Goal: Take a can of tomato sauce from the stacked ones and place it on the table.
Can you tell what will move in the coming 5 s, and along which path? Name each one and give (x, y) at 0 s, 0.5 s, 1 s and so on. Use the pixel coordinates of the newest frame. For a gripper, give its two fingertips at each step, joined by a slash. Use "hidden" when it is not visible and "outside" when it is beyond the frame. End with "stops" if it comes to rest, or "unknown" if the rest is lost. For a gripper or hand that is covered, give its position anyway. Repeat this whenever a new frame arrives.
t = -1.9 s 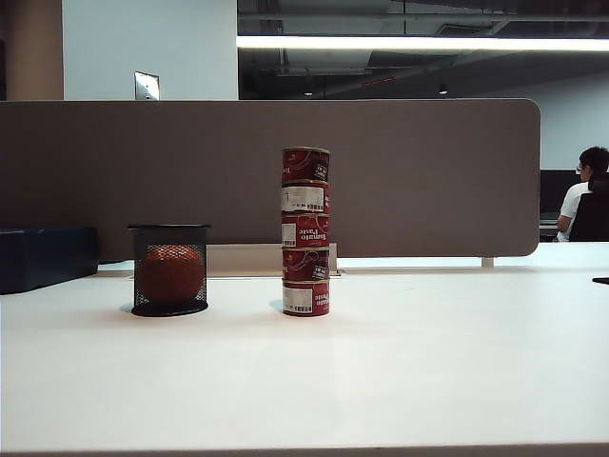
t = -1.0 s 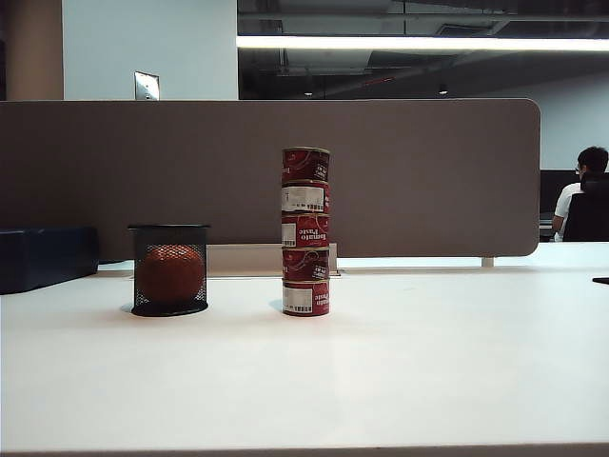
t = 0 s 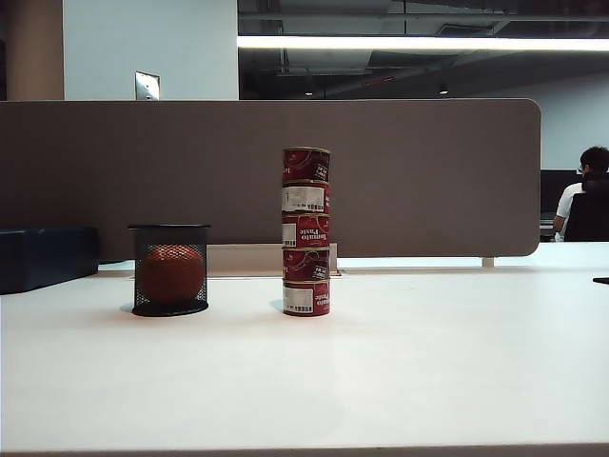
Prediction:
robot's right gripper: outside outside outside outside/(410, 23) (311, 41)/(358, 88) (287, 98)/(336, 136) (284, 125)/(332, 157) (278, 141)/(327, 171) (282, 148)/(321, 172) (286, 149)/(317, 168) (286, 149)/(317, 168)

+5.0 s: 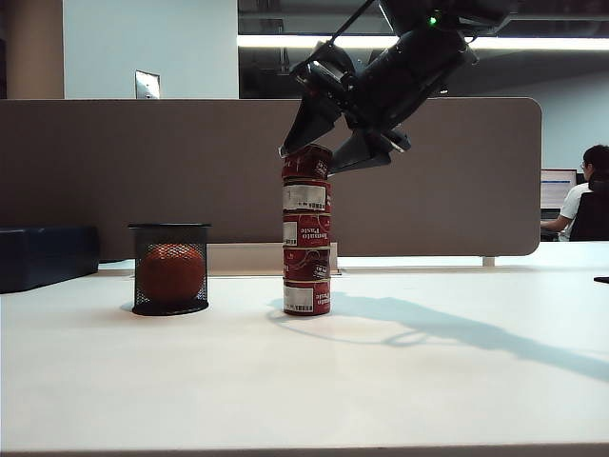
red tomato paste can: (306, 162) (304, 140) (335, 108) (394, 89) (452, 71) (508, 52) (562, 40) (580, 96) (594, 192) (593, 228) (606, 277)
robot's right gripper: (286, 149)/(317, 168) (283, 122)/(314, 142) (314, 89)/(345, 109) (373, 71)/(405, 91) (423, 64)/(458, 81) (496, 22)/(535, 38) (535, 25)/(577, 42) (554, 80)/(600, 96) (567, 180)/outside (568, 216)/outside (586, 263)/outside

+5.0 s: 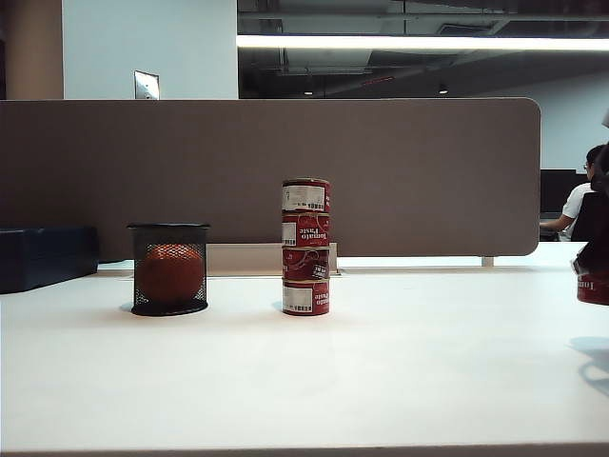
red tomato paste can: (606, 275) (607, 306) (602, 322) stops
robot's right gripper: (585, 263)/outside (599, 291)/outside (584, 311)/outside (573, 309)/outside (568, 287)/outside (605, 167)/outside outside outside outside outside outside

